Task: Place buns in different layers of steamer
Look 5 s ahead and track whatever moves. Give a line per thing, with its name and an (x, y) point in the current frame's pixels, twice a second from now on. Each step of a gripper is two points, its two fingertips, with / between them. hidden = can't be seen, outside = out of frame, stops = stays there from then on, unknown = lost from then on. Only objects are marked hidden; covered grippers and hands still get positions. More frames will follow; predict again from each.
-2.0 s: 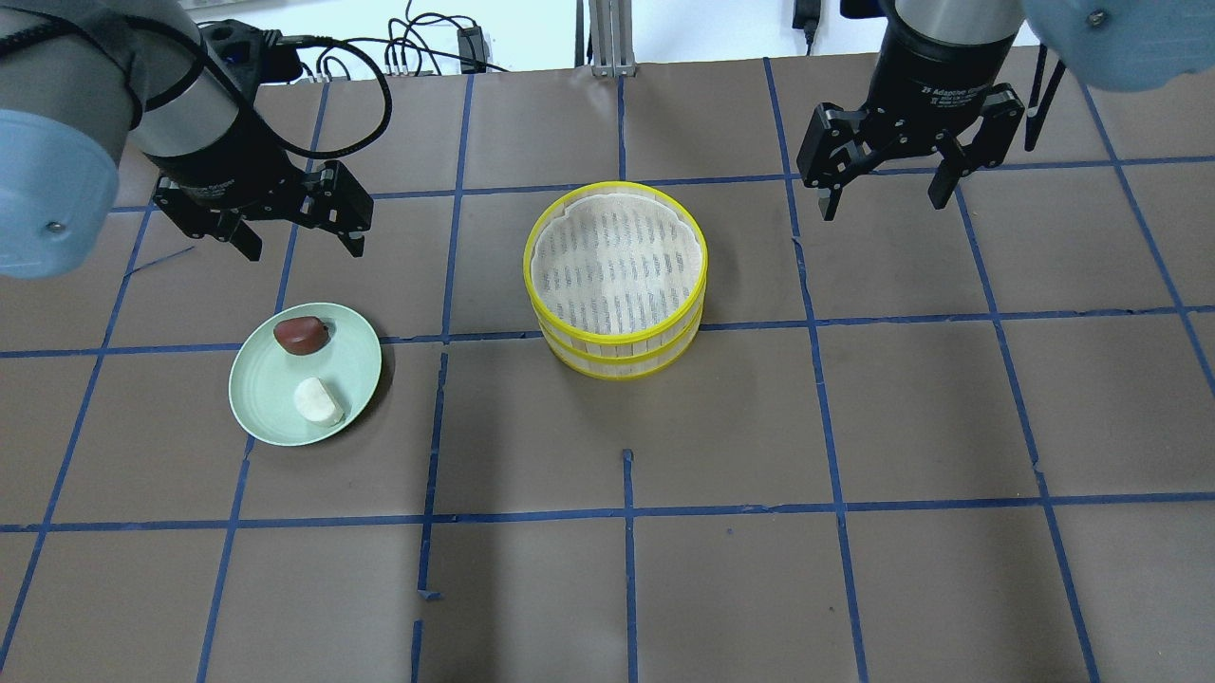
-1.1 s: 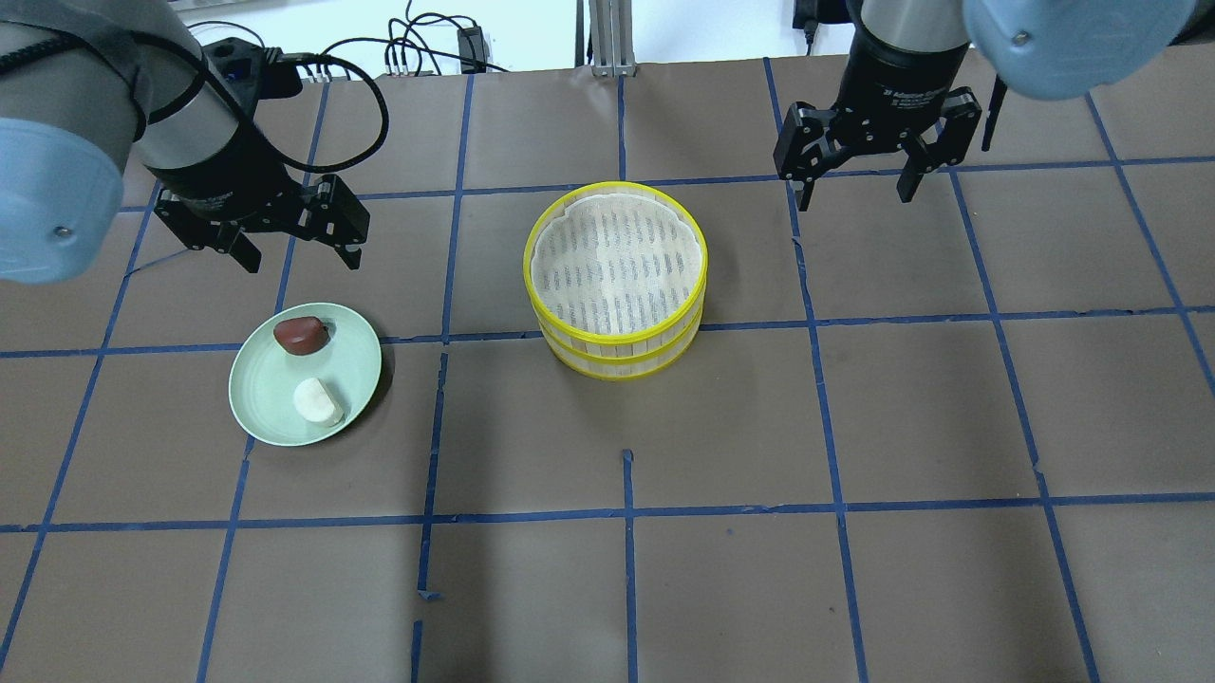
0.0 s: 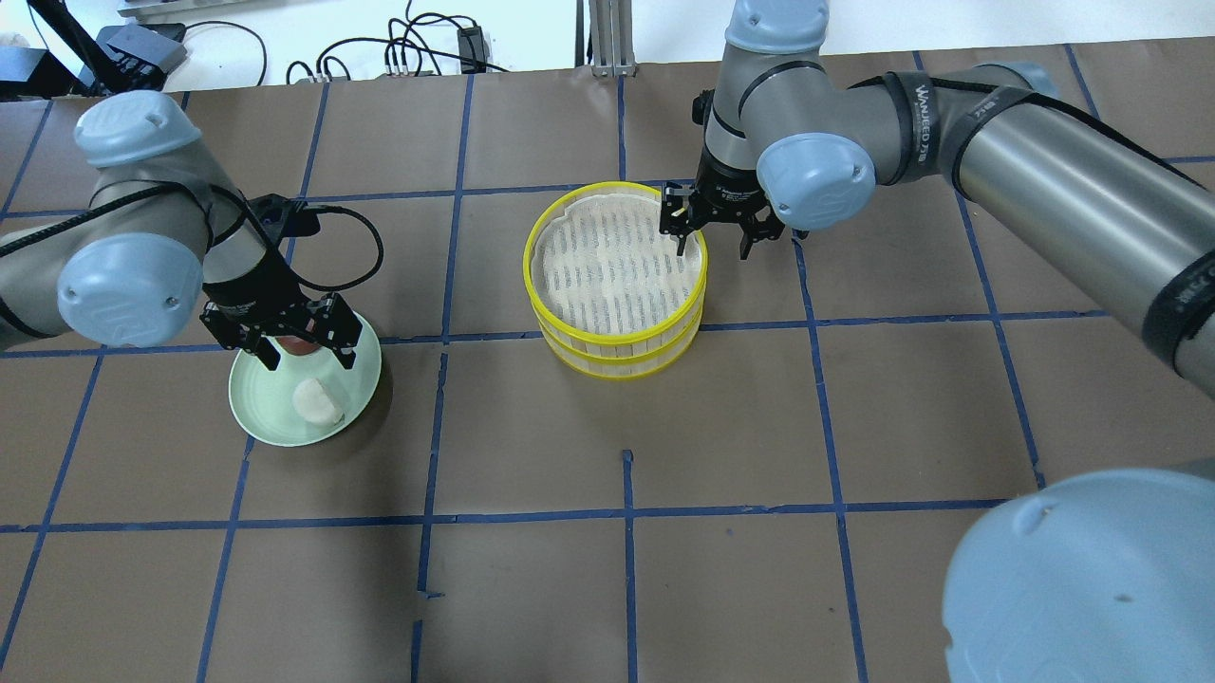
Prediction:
white bun: (317, 400) (313, 393) (309, 385) (335, 356) (434, 274) (545, 244) (589, 255) (583, 271) (583, 271) hidden hidden
yellow-rimmed steamer layer: (615, 271) (628, 263) (640, 254) (677, 248) (770, 247) (802, 250) (801, 250) (775, 243) (685, 239) (625, 249) (619, 259)
robot's left gripper: (280, 365)/(350, 363) (283, 390)/(348, 391) (294, 404)/(344, 406) (299, 352)/(307, 352) (393, 254)/(399, 254) (568, 235)/(575, 233) (583, 262)/(627, 248) (506, 243)/(574, 238) (328, 304)/(392, 317) (270, 346)/(330, 359) (268, 330)/(325, 342)
robot's right gripper: (682, 249)/(742, 253) (690, 259)/(724, 262) (711, 266)/(717, 267) (769, 231)/(776, 231) (871, 215)/(878, 213) (885, 221)/(892, 219) (885, 221)/(892, 219) (868, 218)/(875, 217) (758, 231)/(765, 232) (708, 254)/(715, 254) (704, 258)/(711, 259)

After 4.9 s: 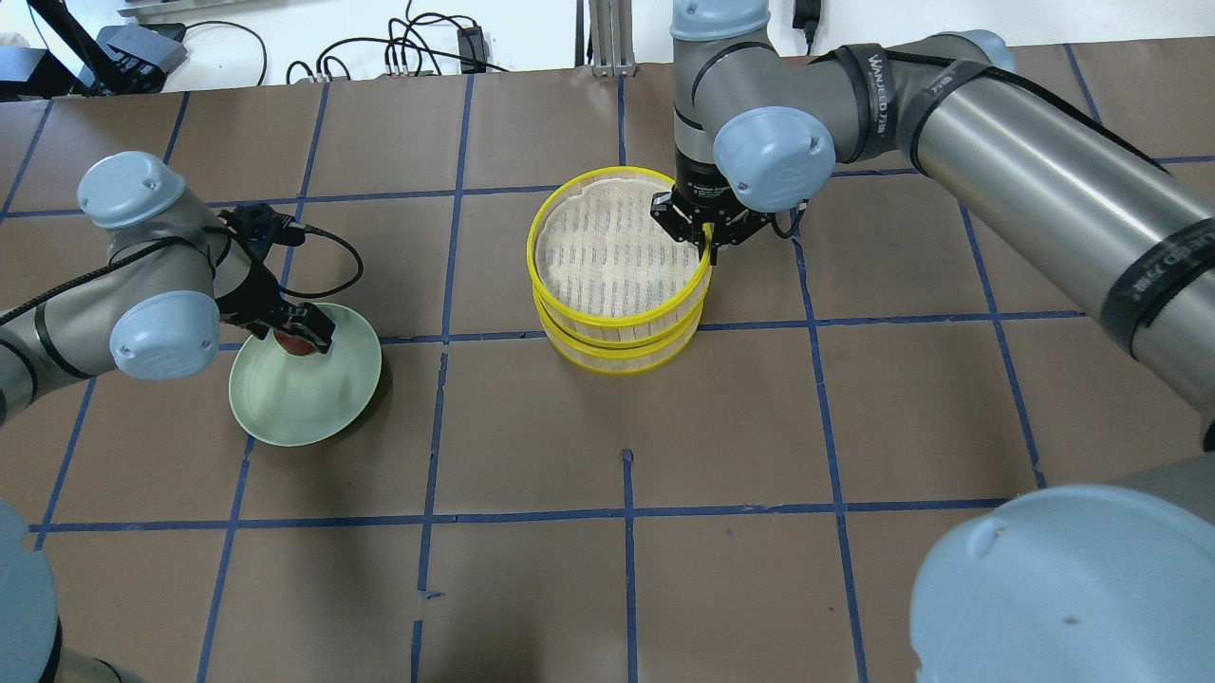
reddish-brown bun: (300, 336) (300, 335) (300, 332) (306, 299) (441, 262) (524, 244) (541, 237) (585, 230) (676, 249) stops
robot's left gripper: (269, 337)/(328, 349) (276, 325)/(316, 333) (296, 332)/(306, 334) (303, 298)/(306, 298) (432, 258)/(436, 257) (520, 239)/(524, 238) (535, 232)/(538, 230) (573, 219)/(577, 217) (564, 214)/(615, 188) (458, 210)/(533, 207) (308, 244)/(393, 245)
robot's right gripper: (705, 258)/(711, 258) (706, 266)/(712, 266) (708, 274)/(714, 274) (705, 264)/(712, 264) (703, 267)/(710, 268) (701, 270)/(709, 271) (688, 267)/(722, 271) (733, 210)/(807, 219) (793, 210)/(888, 216) (828, 218)/(931, 211) (832, 205)/(933, 195)

